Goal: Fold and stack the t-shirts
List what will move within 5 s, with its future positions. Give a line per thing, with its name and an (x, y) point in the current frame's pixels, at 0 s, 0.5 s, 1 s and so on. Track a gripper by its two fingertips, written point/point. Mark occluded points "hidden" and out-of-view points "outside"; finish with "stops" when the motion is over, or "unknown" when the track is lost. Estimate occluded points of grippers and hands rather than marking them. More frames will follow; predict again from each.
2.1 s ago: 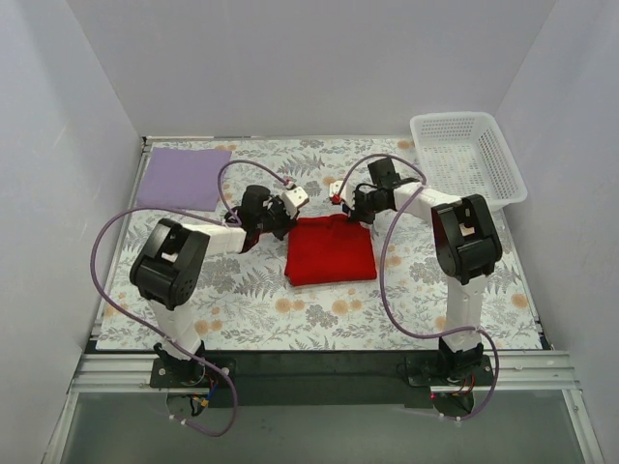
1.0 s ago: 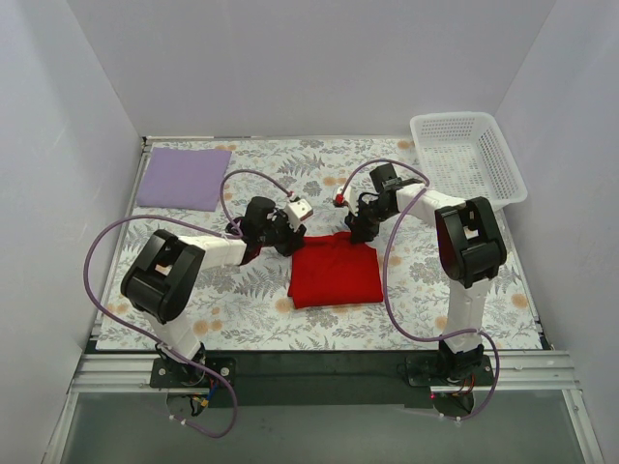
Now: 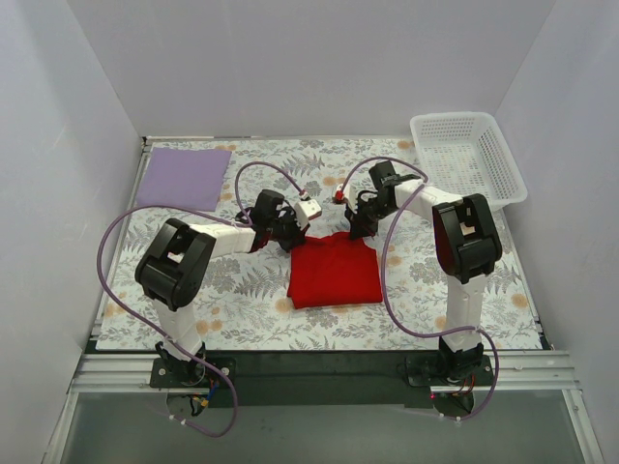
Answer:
red t-shirt: (335, 272) (333, 253) (338, 178) (340, 232) (340, 267) (347, 286) (348, 283) (344, 262) (335, 247) (341, 248) (342, 246)
robot's left gripper: (304, 239)/(305, 241) (305, 214)/(306, 216) (306, 142)/(308, 144) (317, 213)/(319, 216) (320, 317)/(322, 318) (323, 359)/(325, 361) (325, 347)/(327, 349) (305, 251)/(307, 252) (296, 214)/(298, 215) (308, 213)/(309, 214) (315, 202)/(317, 203)
robot's right gripper: (350, 238)/(350, 238) (353, 214)/(353, 214) (360, 135)/(360, 135) (386, 239)/(386, 239) (395, 310)/(395, 310) (403, 333)/(403, 333) (401, 315)/(401, 315) (378, 248)/(378, 248) (357, 217)/(357, 217) (370, 227)/(370, 227) (376, 227)/(376, 227)

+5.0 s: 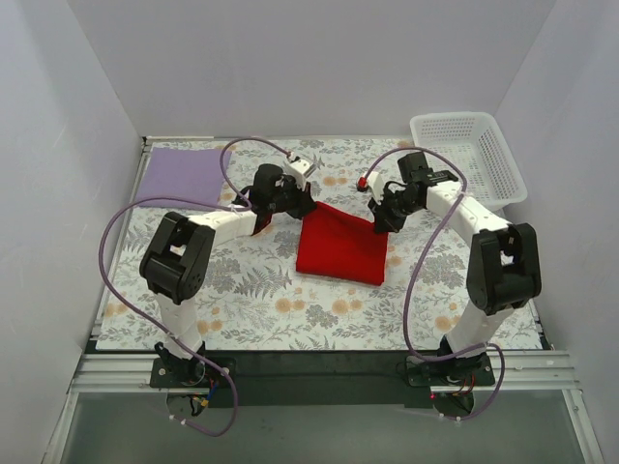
red t-shirt: (342, 246) (344, 244) (344, 244) (344, 244) (344, 244) (347, 244) (355, 246) (328, 239) (281, 220) (253, 201) (237, 185)
robot's left gripper: (315, 204)/(316, 206) (316, 202)/(322, 205) (288, 189)/(312, 196) (288, 250)/(309, 249) (306, 238)/(324, 233) (313, 237)/(330, 231) (326, 242)/(330, 241) (310, 242)/(312, 242) (239, 216)/(242, 216) (220, 186)/(222, 187) (205, 164)/(207, 165)
robot's right gripper: (376, 230)/(376, 230) (381, 226)/(384, 222) (385, 220)/(394, 209) (385, 252)/(391, 241) (389, 249)/(395, 238) (392, 247)/(397, 237) stops

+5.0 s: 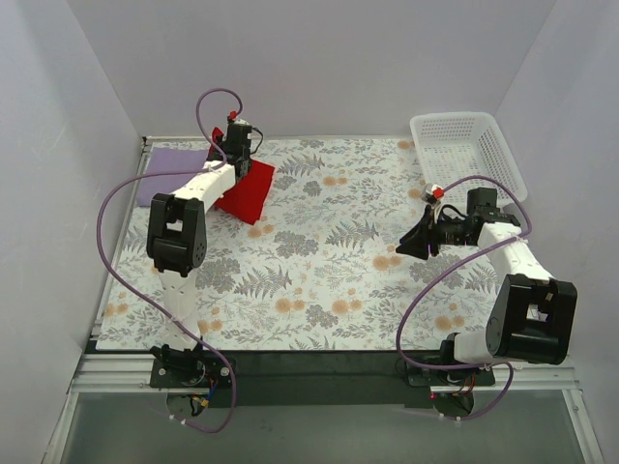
red t-shirt: (238, 186) (216, 174) (209, 167) (206, 167) (200, 172) (197, 177) stops
robot's left gripper: (206, 165)/(208, 165) (192, 154)/(194, 155) (189, 146)/(191, 147) (188, 145)/(190, 146) (174, 156)/(177, 156) (161, 165)/(180, 169) (174, 152)/(203, 147) (204, 225)/(232, 221) (203, 236)/(234, 230) stops
robot's right gripper: (396, 249)/(399, 241) (396, 249)/(400, 242) (397, 249)/(400, 241) (398, 249)/(401, 242) (398, 250)/(401, 243) (399, 250)/(402, 243) (401, 251)/(404, 244) (419, 243)/(440, 223) (439, 225)/(474, 218) (451, 220)/(487, 221) (456, 221)/(494, 224)

